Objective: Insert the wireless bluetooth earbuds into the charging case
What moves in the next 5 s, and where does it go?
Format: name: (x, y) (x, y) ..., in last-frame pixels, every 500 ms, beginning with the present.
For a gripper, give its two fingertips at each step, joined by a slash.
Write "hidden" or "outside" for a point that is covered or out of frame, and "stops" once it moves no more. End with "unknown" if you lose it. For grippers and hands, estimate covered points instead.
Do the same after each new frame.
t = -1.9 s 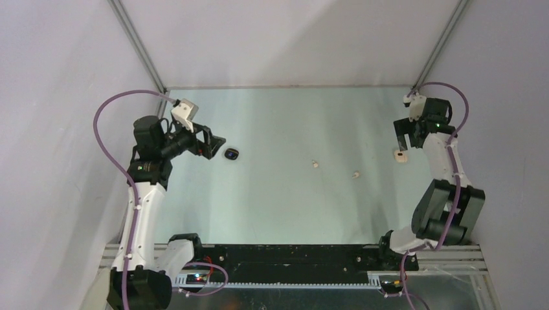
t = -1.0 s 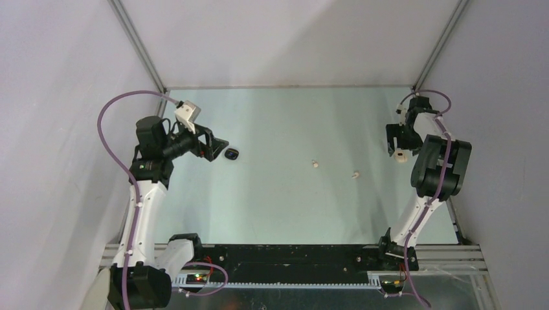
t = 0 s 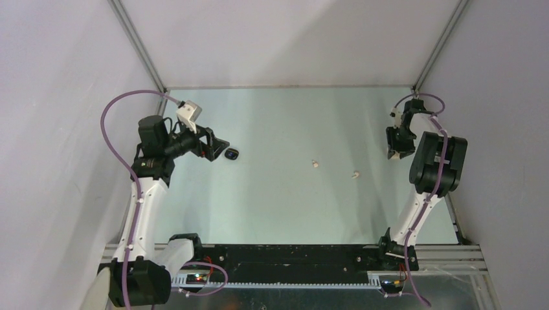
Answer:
beige charging case: (395, 154) (329, 160) hidden hidden hidden (286, 169) hidden hidden (292, 141) (285, 154) (274, 168)
robot's left gripper: (210, 131)/(229, 142) (211, 132)/(229, 143) (204, 122)/(223, 136) (203, 131)/(223, 145) (203, 132)/(224, 146) (204, 131)/(224, 145) (204, 131)/(224, 145) (206, 132)/(225, 145) (229, 142)/(242, 158) (255, 134)/(258, 163) (269, 151)/(266, 181)
robot's right gripper: (390, 157)/(399, 157) (332, 144)/(340, 138) (287, 174)/(289, 170) (280, 157)/(285, 144) (285, 174)/(294, 156) (286, 176)/(293, 162) (286, 176)/(294, 160) (282, 174)/(288, 163) (289, 151)/(289, 142) (288, 161)/(282, 155) (278, 174)/(271, 170)

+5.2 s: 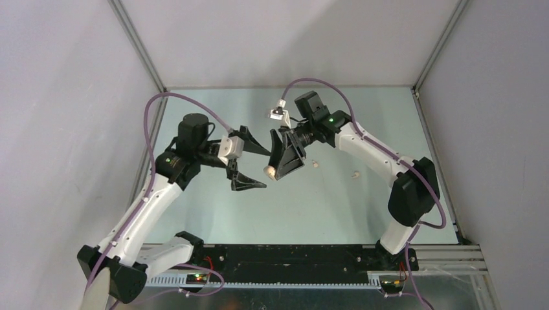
beige charging case: (270, 172) (270, 171) (271, 173) (275, 174) (276, 169) (275, 164) (276, 168) (275, 171) (275, 158) (276, 133) (269, 140)
robot's left gripper: (272, 155)/(267, 185) (274, 169)/(271, 182) (275, 173)/(273, 179) (276, 179)/(275, 185) (276, 166)/(277, 171) (275, 164)/(276, 169) (276, 168)/(277, 173) (276, 171)/(277, 177) (261, 139)/(269, 163) (272, 148)/(274, 172) (271, 145)/(273, 164)
robot's right gripper: (275, 177)/(268, 173) (274, 177)/(267, 173) (275, 177)/(268, 175) (284, 161)/(276, 158) (295, 172)/(298, 151) (282, 175)/(285, 154) (277, 176)/(278, 164) (278, 172)/(278, 170) (286, 155)/(287, 152) (277, 135)/(278, 133) (271, 142)/(271, 139)

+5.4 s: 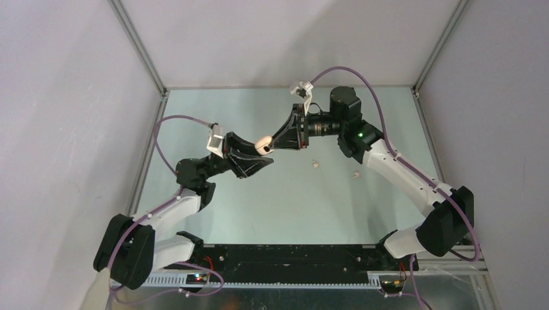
beige charging case: (264, 146) (265, 148) (266, 151) (267, 151) (268, 149) (268, 148) (268, 148) (275, 154) (279, 171) (279, 179) (279, 181)
robot's left gripper: (272, 150)/(273, 159) (272, 152)/(273, 158) (271, 151)/(272, 159) (270, 149)/(271, 160) (271, 146)/(272, 157) (271, 142)/(274, 159) (272, 148)/(273, 153) (276, 153)/(277, 158) (281, 172)/(281, 179) (280, 181)/(280, 187) (280, 183)/(280, 189)
robot's right gripper: (269, 144)/(269, 141) (269, 147)/(269, 144) (272, 151)/(272, 149) (273, 152)/(273, 150) (274, 148)/(274, 146) (273, 148)/(273, 146) (273, 148)/(273, 146) (287, 156)/(288, 143) (288, 179)/(287, 162) (283, 185)/(282, 174) (283, 186)/(282, 178)

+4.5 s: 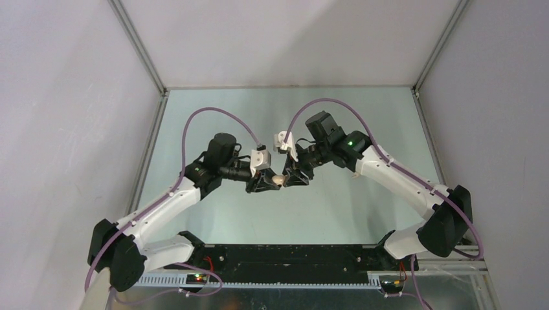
beige charging case: (279, 180) (279, 182) (278, 183) (285, 163) (277, 159) (276, 159) (276, 162) (276, 164) (277, 166) stops
robot's left gripper: (280, 181)/(280, 187) (280, 183)/(280, 189) (281, 176)/(281, 196) (278, 158)/(281, 182) (281, 157)/(282, 177) (281, 161)/(282, 170) (281, 163)/(281, 169) (281, 168)/(282, 174) stops
robot's right gripper: (283, 185)/(283, 175) (283, 187)/(282, 178) (283, 186)/(282, 180) (290, 166)/(290, 161) (282, 163)/(283, 158) (280, 163)/(281, 158) (280, 164)/(281, 159) (280, 167)/(282, 155) (279, 171)/(281, 155) (279, 171)/(282, 154) (283, 165)/(287, 148)

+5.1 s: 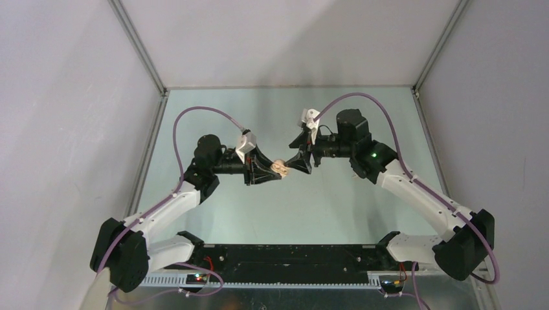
robot's right gripper: (284, 164)/(288, 147) (288, 161)/(294, 140) (314, 137)/(324, 126) (319, 155)/(328, 154) (312, 164)/(319, 163) (311, 164)/(318, 165) (309, 164)/(316, 163) (314, 161)/(322, 160) (319, 159)/(326, 158) (325, 159)/(331, 159) (318, 164)/(324, 163)

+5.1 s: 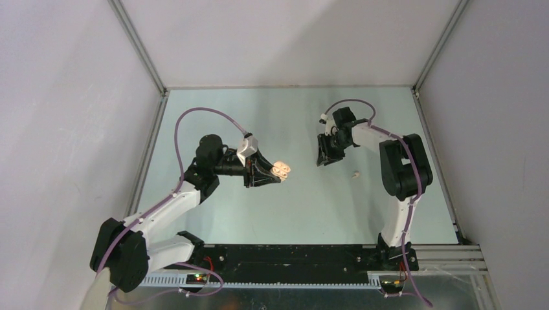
beige earbud: hidden hidden (322, 159) hidden hidden hidden hidden hidden hidden (338, 148) (348, 152)
robot's right gripper: (318, 164)/(324, 164) (319, 164)/(325, 163) (327, 162)/(334, 160) (325, 161)/(332, 160) (318, 162)/(324, 162) (321, 161)/(327, 161) (323, 158)/(328, 158) (326, 157)/(330, 156) (330, 147)/(333, 146) (334, 127)/(337, 124) (331, 144)/(334, 141)

